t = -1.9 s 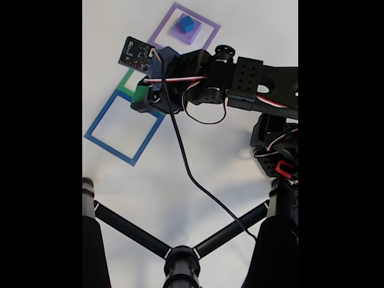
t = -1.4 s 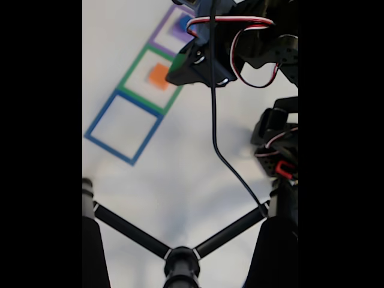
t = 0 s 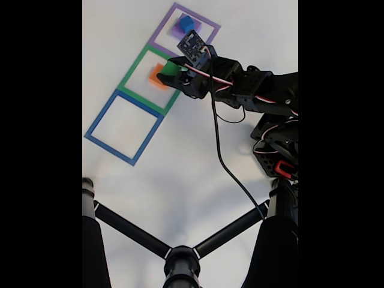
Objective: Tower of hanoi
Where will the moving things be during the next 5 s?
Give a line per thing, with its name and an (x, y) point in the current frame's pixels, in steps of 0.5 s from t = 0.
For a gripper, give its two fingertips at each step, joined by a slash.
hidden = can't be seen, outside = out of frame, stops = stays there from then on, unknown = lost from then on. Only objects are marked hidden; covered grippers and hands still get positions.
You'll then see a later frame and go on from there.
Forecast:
green block: (171, 70) (161, 68) stops
black robot gripper: (157, 75)/(169, 60) (148, 71)/(160, 56) (147, 72)/(158, 56) (153, 65)/(165, 50) (169, 45)/(180, 32) (204, 20)/(211, 10) (228, 24)/(236, 10) (201, 32)/(221, 19) (182, 28)/(207, 14) (175, 28)/(199, 14) (171, 30)/(194, 15)

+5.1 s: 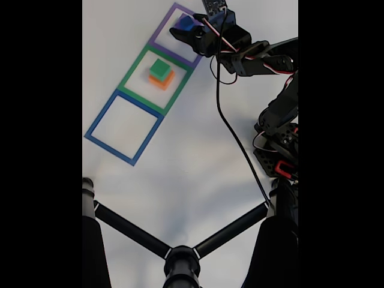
small blue cube: (187, 24) (188, 24) (189, 22) (189, 15) (202, 28) (198, 49) (177, 64) (166, 60) (163, 59) (160, 59) (161, 62)
black robot gripper: (170, 30)/(193, 16) (177, 28)/(193, 17) (182, 25)/(194, 16) (181, 19)/(193, 10) (194, 35)/(206, 23) (192, 56)/(203, 42) (171, 70)/(181, 56) (160, 65)/(169, 52) (156, 64)/(166, 52) (154, 63)/(163, 51) (155, 66)/(164, 55)

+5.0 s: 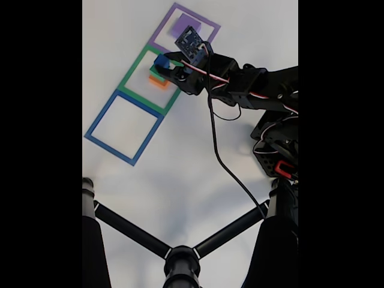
black robot gripper: (155, 66)/(164, 55) (149, 76)/(165, 56) (182, 52)/(194, 35) (214, 29)/(223, 14) (222, 19)/(232, 7) (196, 28)/(216, 18) (189, 33)/(214, 19) (182, 37)/(212, 20) (176, 38)/(209, 19) (173, 38)/(205, 18) (168, 38)/(200, 17)

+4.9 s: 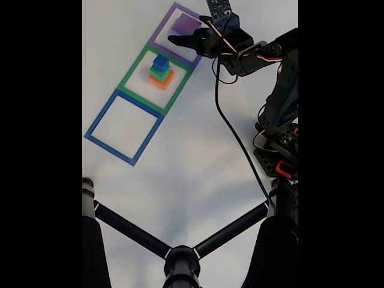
large purple block: (186, 29) (186, 29) (186, 29) (186, 28) (185, 25) (182, 22) (181, 22) hidden (155, 24) (145, 72) (134, 105)
black robot gripper: (168, 38)/(200, 17) (170, 38)/(201, 19) (172, 39)/(201, 22) (176, 38)/(202, 24) (177, 35)/(201, 23) (174, 32)/(198, 20) (170, 24)/(193, 15) (163, 4)/(185, 3) (150, 38)/(175, 13) (144, 88)/(161, 55) (135, 120)/(145, 88)

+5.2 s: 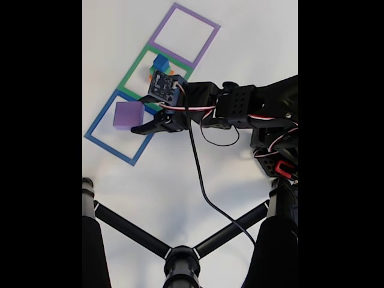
large purple block: (129, 116) (130, 125) (128, 125) stops
black robot gripper: (131, 130)/(139, 101) (133, 138)/(140, 110) (127, 138)/(133, 107) (121, 138)/(127, 104) (121, 124)/(127, 93) (130, 90)/(137, 72) (173, 54)/(176, 46) (179, 55)/(190, 41) (168, 67)/(188, 42) (162, 73)/(183, 48) (154, 74)/(174, 50)

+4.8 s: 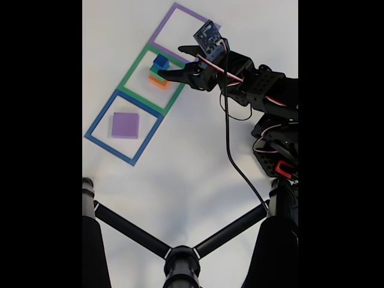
small blue cube: (161, 63) (161, 63) (161, 63) (160, 64) (159, 63) (160, 58) (174, 58) (174, 78) (141, 97) (129, 109) (127, 116)
black robot gripper: (158, 73)/(178, 49) (149, 76)/(167, 53) (144, 73)/(160, 52) (149, 73)/(163, 56) (151, 67)/(161, 55) (152, 62)/(161, 50) (167, 66)/(176, 51) (167, 86)/(175, 69) (134, 104)/(140, 89) (122, 116)/(127, 101) (120, 122)/(124, 108)

